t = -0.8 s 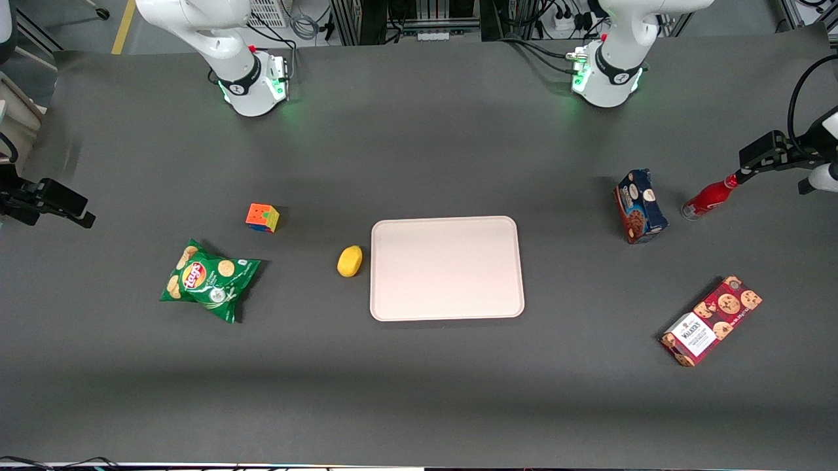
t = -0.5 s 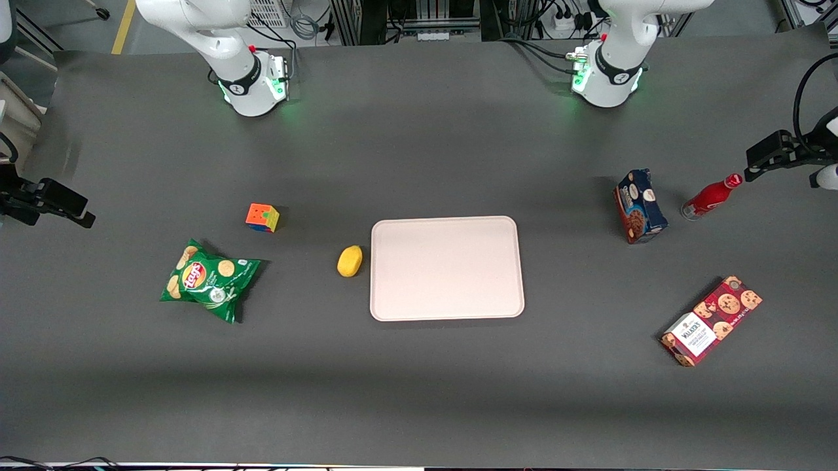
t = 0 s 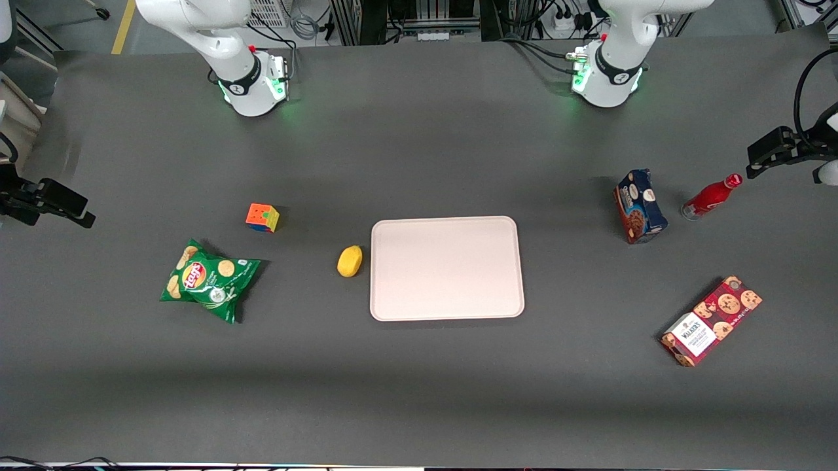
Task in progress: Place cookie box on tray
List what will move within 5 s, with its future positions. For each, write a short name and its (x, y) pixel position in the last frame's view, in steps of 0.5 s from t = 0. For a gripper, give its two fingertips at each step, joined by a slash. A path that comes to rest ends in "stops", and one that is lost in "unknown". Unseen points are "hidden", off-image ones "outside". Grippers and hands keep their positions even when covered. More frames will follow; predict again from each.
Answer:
blue cookie box: (639, 205) (639, 205) (639, 205) (639, 205) (639, 205) (642, 206) (671, 202) (705, 181) (593, 232) (516, 266) (505, 268)
right gripper: (748, 174)/(749, 153) (742, 165)/(745, 144) (745, 104)/(748, 84) (679, 164)/(679, 148) (646, 203)/(642, 186) (647, 208)/(640, 197) (676, 198)/(665, 192) (711, 168)/(701, 149) (600, 226)/(587, 218) (523, 264)/(508, 264) (516, 267)/(496, 266)

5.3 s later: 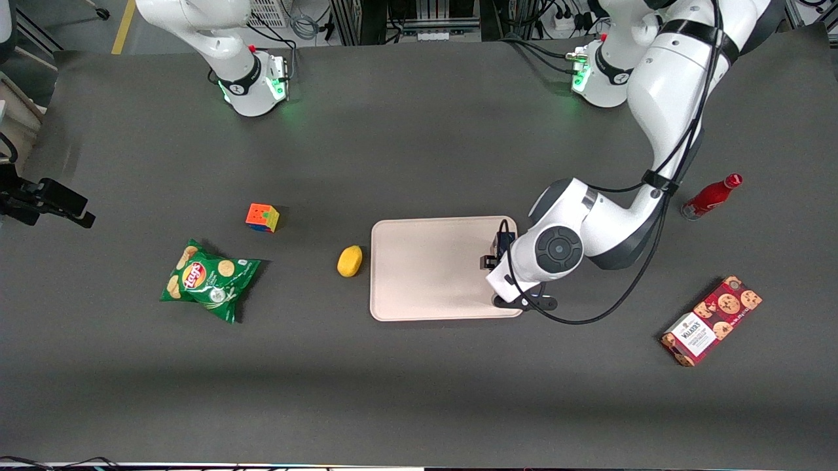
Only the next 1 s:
right gripper: (520, 267)/(492, 266) (570, 257)/(548, 246) (746, 137)/(745, 116)

